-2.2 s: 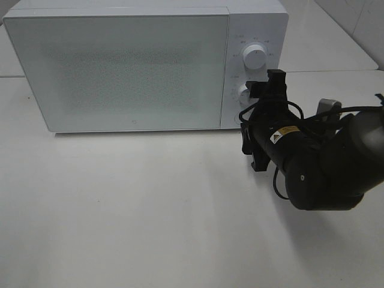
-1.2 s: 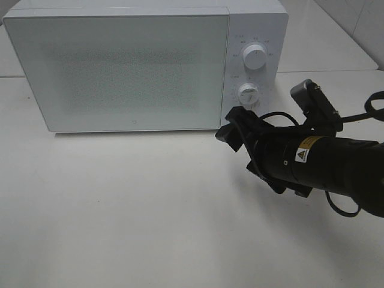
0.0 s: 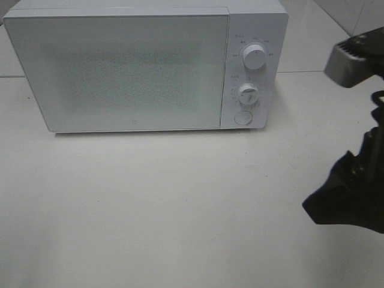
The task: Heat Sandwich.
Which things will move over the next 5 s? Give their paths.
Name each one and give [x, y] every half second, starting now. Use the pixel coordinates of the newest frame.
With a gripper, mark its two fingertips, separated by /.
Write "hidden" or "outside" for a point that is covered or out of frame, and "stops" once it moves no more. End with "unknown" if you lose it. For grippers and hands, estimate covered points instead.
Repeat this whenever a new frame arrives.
black robot gripper: [304, 205]/[354, 216] outside outside outside outside outside outside outside outside [339, 102]/[361, 105] [294, 131]/[302, 131]

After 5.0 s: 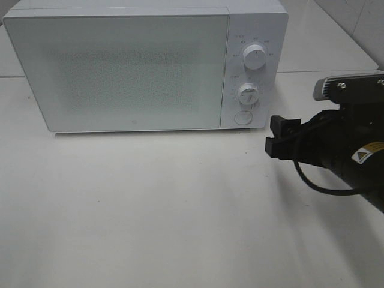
black robot gripper: [294, 131]/[302, 131] [262, 133]/[268, 133] [254, 132]/[260, 133] [255, 128]/[258, 132] [255, 127]/[255, 133] [256, 131]/[256, 137] [258, 128]/[258, 134] [245, 119]/[245, 124] [243, 118]/[243, 123] stops

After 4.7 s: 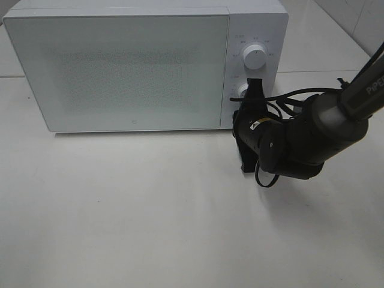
white microwave door: [123, 73] [123, 73] [123, 73] [123, 73] [118, 84] [95, 115] [70, 133] [64, 137] stops
black robot gripper: [241, 116]/[241, 121] [241, 116]/[241, 121] [244, 115]/[244, 120] [242, 115]/[242, 120] [241, 115]/[241, 119] [241, 115]/[241, 119] [240, 114]/[240, 119] [235, 118]/[235, 123] [228, 126]/[229, 131] [222, 145]/[226, 149] [218, 169]/[223, 171]

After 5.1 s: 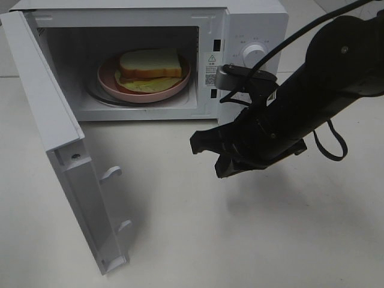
black robot gripper: [217, 173]/[222, 176] [227, 168]/[237, 162] [233, 169]/[255, 158] [242, 182]/[267, 169] [255, 186]/[280, 171] [253, 175]/[277, 162] [221, 149]/[244, 136] [197, 130]/[218, 118] [179, 122]/[197, 109] [166, 116]/[182, 103] [160, 115]/[172, 101]

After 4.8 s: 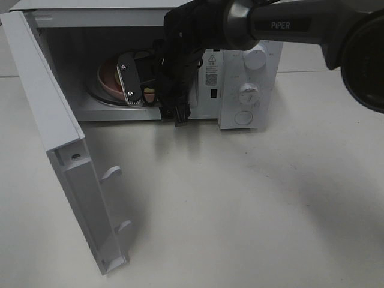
pink plate: [144, 78] [144, 78] [144, 78] [144, 77] [145, 77] [145, 86] [145, 96] [148, 105] [155, 107] [173, 120] [191, 131]
sandwich: [149, 71] [149, 71] [149, 71] [149, 70] [150, 70] [149, 80] [148, 89] [150, 98] [157, 101] [174, 113] [191, 123]
black robot gripper: [161, 115]/[175, 102] [157, 114]/[168, 99] [154, 110]/[163, 95] [157, 98]/[160, 92] [160, 98]/[161, 92] [166, 106]/[168, 100] [172, 114]/[174, 108] [181, 126]/[183, 119] [192, 131]/[193, 124] [208, 149]/[210, 142] [224, 166]/[225, 159]

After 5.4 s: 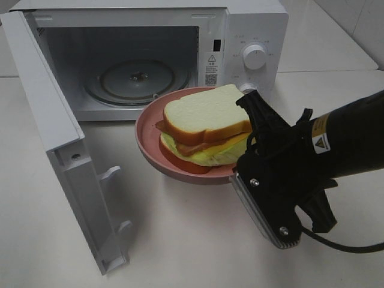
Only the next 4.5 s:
pink plate: [205, 136] [230, 144] [256, 150] [295, 141] [342, 145] [375, 143] [383, 127] hidden hidden hidden
sandwich: [208, 128] [234, 136] [263, 141] [303, 134] [348, 139] [378, 135] hidden hidden hidden hidden
black robot gripper: [233, 178]/[235, 170] [261, 191]/[259, 183] [292, 203]/[286, 191] [327, 188]/[325, 178] [364, 185]/[363, 176] [379, 176]/[380, 169] [383, 170]/[383, 163] [379, 195]/[383, 184] [366, 196]/[381, 187] [358, 205]/[379, 193]

